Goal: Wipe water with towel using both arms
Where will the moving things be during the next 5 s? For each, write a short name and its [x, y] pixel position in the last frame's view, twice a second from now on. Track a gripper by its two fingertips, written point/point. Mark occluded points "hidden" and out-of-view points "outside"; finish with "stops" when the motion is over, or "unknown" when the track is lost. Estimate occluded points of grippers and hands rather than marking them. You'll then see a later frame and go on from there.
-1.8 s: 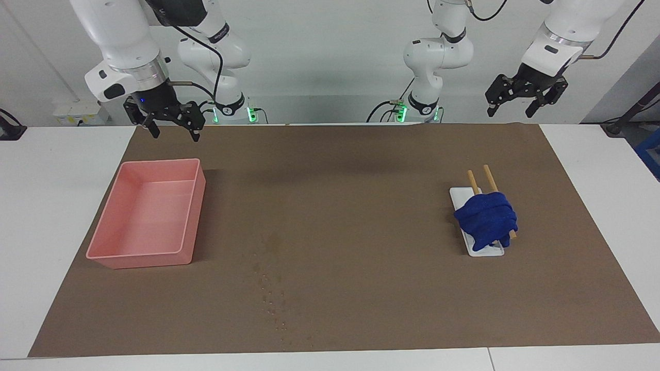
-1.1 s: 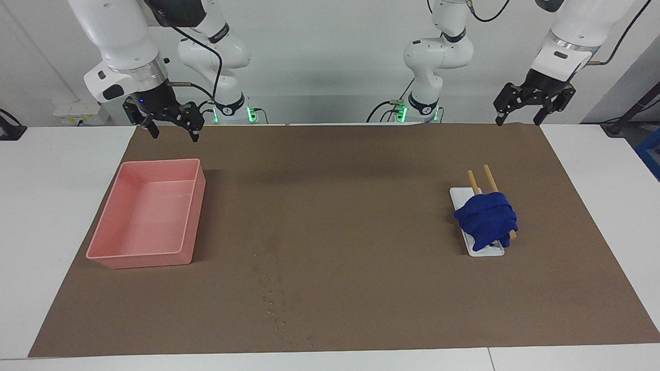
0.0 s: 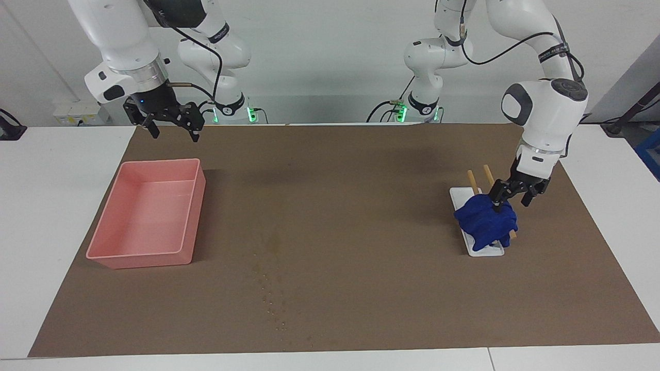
blue towel: [486, 218] [486, 218] [486, 218] [486, 218] [486, 218] [486, 218] [487, 218] [483, 202] [432, 183] [364, 170] [354, 172]
robot's left gripper: [498, 211]/[524, 205] [497, 213]/[513, 209] [501, 212]/[509, 211] [501, 212]/[508, 211] [499, 212]/[511, 210] [500, 213]/[513, 210] [507, 212]/[510, 211] [504, 192]/[507, 191] [444, 173]/[446, 172] [377, 158]/[378, 156] [370, 158]/[369, 156]
robot's right gripper: [158, 135]/[195, 139] [158, 135]/[195, 139] [158, 135]/[195, 139] [159, 135]/[195, 139] [159, 135]/[196, 139] [159, 135]/[196, 139] [159, 135]/[196, 139] [159, 135]/[196, 139] [160, 135]/[196, 139] [192, 133]/[225, 137] [246, 125]/[265, 140]

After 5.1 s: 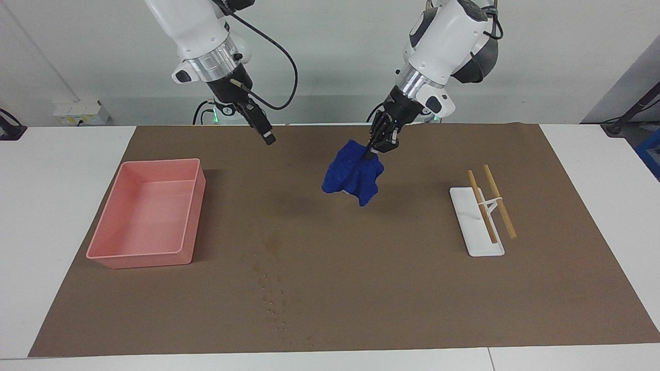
blue towel: [353, 172] [345, 170] [325, 161] [320, 161] [307, 170] [292, 182] [273, 225] [268, 261] [266, 274] [264, 243] [248, 200]
robot's left gripper: [367, 158]/[367, 156] [351, 153]/[350, 151] [339, 146]/[338, 144] [335, 144]/[334, 142] [335, 145]/[333, 140] [357, 156]/[357, 142] [435, 177]/[451, 167] [486, 148]/[520, 146] [501, 138]/[537, 138] stops
robot's right gripper: [255, 126]/[271, 142] [294, 140]/[301, 161] [310, 149]/[315, 173] [318, 156]/[321, 168] [313, 162]/[314, 164] [283, 190]/[284, 192] [272, 255]/[274, 256] [260, 286]/[263, 287] [265, 272]/[268, 272] [263, 235]/[266, 235] [254, 199]/[256, 200]

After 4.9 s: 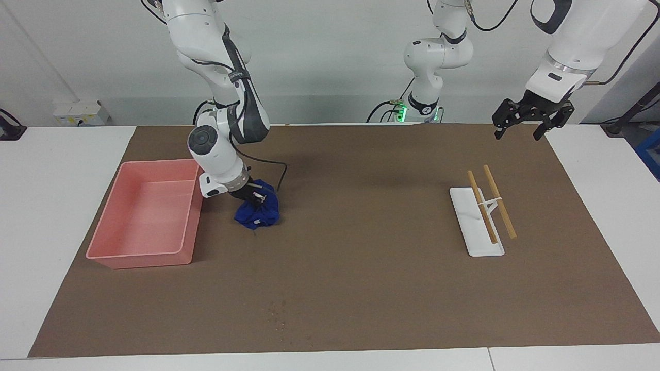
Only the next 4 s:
blue towel: [257, 205] [219, 182] [180, 166] [162, 166] [165, 172] [168, 178] [173, 187] stops
robot's right gripper: [256, 207]/[258, 208] [231, 172]/[234, 173] [177, 165]/[180, 166] [156, 166]/[159, 167] [162, 174]/[165, 175] [151, 170]/[171, 176] [130, 150]/[164, 156] [137, 126]/[177, 129] [142, 130]/[181, 134]

